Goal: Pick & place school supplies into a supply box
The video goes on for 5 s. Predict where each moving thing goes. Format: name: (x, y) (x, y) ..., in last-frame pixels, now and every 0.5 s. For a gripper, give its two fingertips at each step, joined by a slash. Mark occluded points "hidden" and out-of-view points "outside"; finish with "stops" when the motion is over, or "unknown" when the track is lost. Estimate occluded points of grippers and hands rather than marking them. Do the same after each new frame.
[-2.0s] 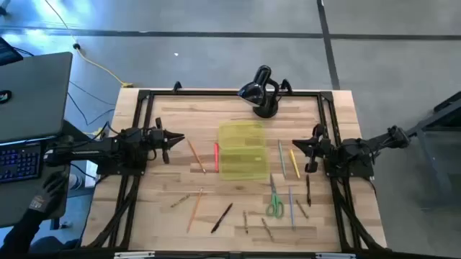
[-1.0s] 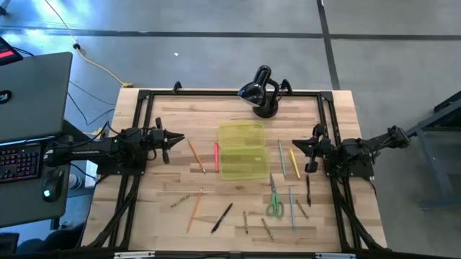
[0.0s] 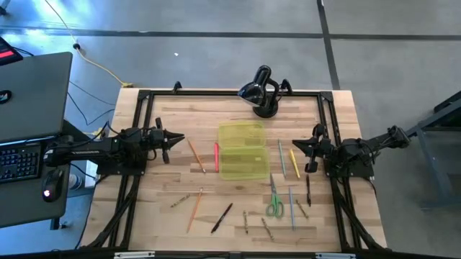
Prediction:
robot's right gripper: (292, 142)/(292, 142) (292, 142)/(292, 142) (292, 142)/(292, 142) (292, 142)/(292, 142) (292, 142)/(292, 142) (292, 142)/(292, 142) (292, 142)/(292, 142) (292, 142)/(292, 142) (294, 142)/(294, 142) (298, 131)/(298, 130) (292, 126)/(295, 124)

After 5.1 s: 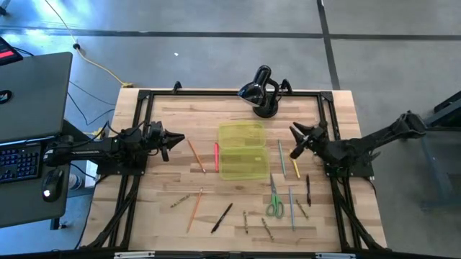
robot's left gripper: (184, 136)/(185, 138) (184, 136)/(185, 138) (184, 137)/(185, 139) (184, 135)/(185, 137) (184, 134)/(185, 136) (192, 146)/(191, 149) (199, 162)/(198, 165) (199, 156)/(197, 158) (204, 154)/(202, 156) (206, 152)/(205, 154) (198, 163)/(196, 165)
robot's right gripper: (289, 127)/(292, 124) (277, 131)/(281, 128) (280, 145)/(283, 143) (283, 142)/(286, 140) (279, 134)/(282, 132) (273, 131)/(276, 129) (273, 130)/(276, 128) (271, 133)/(274, 131) stops

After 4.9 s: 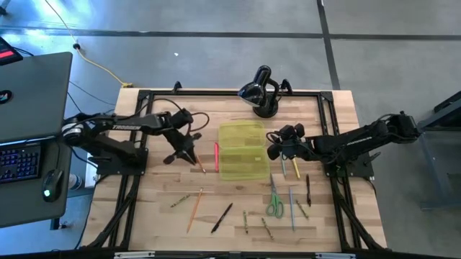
robot's left gripper: (197, 163)/(194, 166) (201, 161)/(200, 163) (202, 159)/(201, 161) (202, 161)/(200, 163) (203, 161)/(201, 163) (205, 160)/(203, 163) (207, 160)/(205, 163) (208, 158)/(207, 160) (205, 163)/(199, 171) stops
robot's right gripper: (271, 135)/(274, 133) (269, 140)/(272, 137) (269, 138)/(272, 136) (270, 137)/(273, 134) (270, 137)/(273, 135) (269, 139)/(272, 137) (267, 147)/(269, 144) stops

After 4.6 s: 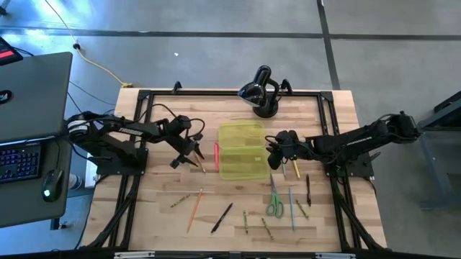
robot's left gripper: (205, 160)/(198, 167) (206, 162)/(200, 169) (206, 166)/(199, 172) (206, 164)/(200, 171) (207, 164)/(200, 170) (205, 168)/(202, 170) (210, 166)/(210, 166) (211, 164)/(210, 166) stops

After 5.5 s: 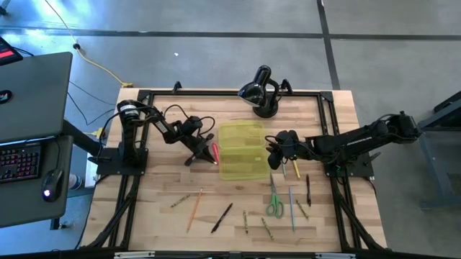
robot's left gripper: (212, 163)/(212, 163) (212, 163)/(211, 164) (213, 164)/(211, 165) (213, 163)/(213, 164) (207, 163)/(207, 163) (212, 163)/(210, 166) (216, 154)/(215, 157) (211, 159)/(212, 165) (188, 188)/(189, 193) (181, 194)/(182, 199) (183, 198)/(185, 202)
robot's right gripper: (266, 148)/(269, 145) (266, 148)/(269, 145) (266, 148)/(269, 145) (266, 148)/(269, 145) (266, 148)/(269, 145) (266, 148)/(269, 145) (266, 148)/(269, 145) (266, 148)/(269, 145) (266, 148)/(268, 145) (260, 140)/(263, 137) (259, 138)/(261, 134)

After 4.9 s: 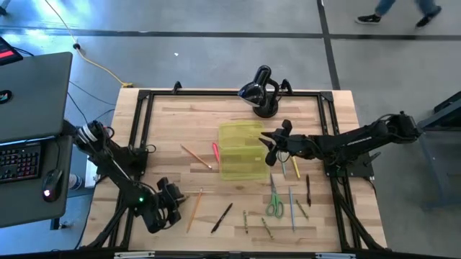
green crayon: (180, 201) (180, 201) (180, 201) (182, 196) (187, 181) (209, 177) (231, 166) (238, 159) (240, 160) hidden hidden
robot's left gripper: (184, 197)/(185, 202) (182, 197)/(183, 202) (183, 196)/(185, 200) (184, 198)/(185, 199) (192, 181)/(192, 182) (209, 174)/(210, 176) (235, 159)/(236, 160) (245, 161)/(246, 163) (244, 163)/(244, 165) (246, 158)/(248, 164) (250, 155)/(252, 160)
robot's right gripper: (259, 138)/(261, 134) (259, 138)/(261, 134) (259, 138)/(261, 134) (259, 137)/(261, 134) (258, 136)/(260, 133) (258, 136)/(260, 133) (257, 139)/(259, 135) (258, 139)/(260, 136) (261, 139)/(263, 136) (264, 143)/(266, 140) (281, 149)/(284, 146)

